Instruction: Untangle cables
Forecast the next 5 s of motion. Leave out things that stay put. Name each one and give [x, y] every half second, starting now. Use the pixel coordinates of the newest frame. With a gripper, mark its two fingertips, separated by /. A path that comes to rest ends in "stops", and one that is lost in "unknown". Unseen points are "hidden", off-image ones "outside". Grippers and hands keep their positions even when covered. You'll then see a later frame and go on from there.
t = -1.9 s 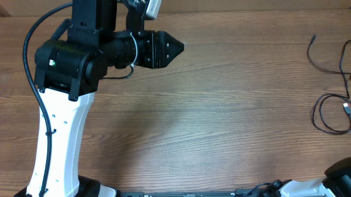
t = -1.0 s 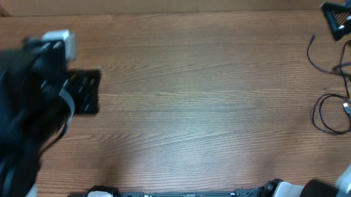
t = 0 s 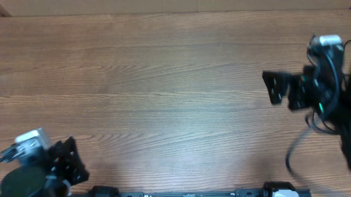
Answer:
robot's left gripper: [66, 141]/[75, 138] [77, 130]/[91, 125] [87, 118]/[118, 111] [107, 117]/[129, 110] [69, 73]/[109, 84] [22, 95]/[86, 102] [45, 120]/[100, 123] [66, 113]/[110, 117] [83, 107]/[120, 113] [92, 106]/[124, 112] [95, 111]/[124, 118]
robot's right gripper: [266, 77]/[303, 71] [289, 105]/[334, 101] [286, 114]/[330, 111] [286, 118]/[329, 115] stops

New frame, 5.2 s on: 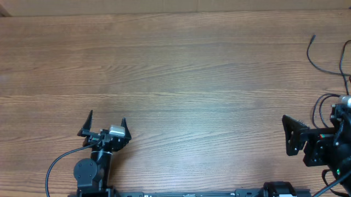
robot's left gripper: [94, 111]/[123, 118] [89, 114]/[120, 116] [87, 116]/[118, 115] [83, 118]/[114, 114] stops
robot's right gripper: [285, 118]/[329, 115] [286, 118]/[329, 115] [285, 118]/[329, 115] [285, 118]/[329, 115] [286, 118]/[329, 115] [285, 118]/[329, 115] [288, 107]/[332, 104] [261, 89]/[299, 78] [255, 103]/[290, 94] [263, 103]/[298, 101] [264, 103]/[298, 103]

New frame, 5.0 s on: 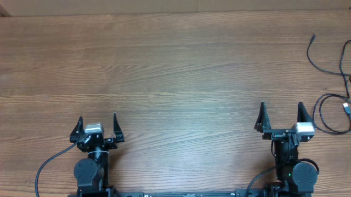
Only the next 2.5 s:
robot's right gripper: [264, 103]/[298, 103] [255, 108]/[286, 107] [252, 111]/[282, 108] stops

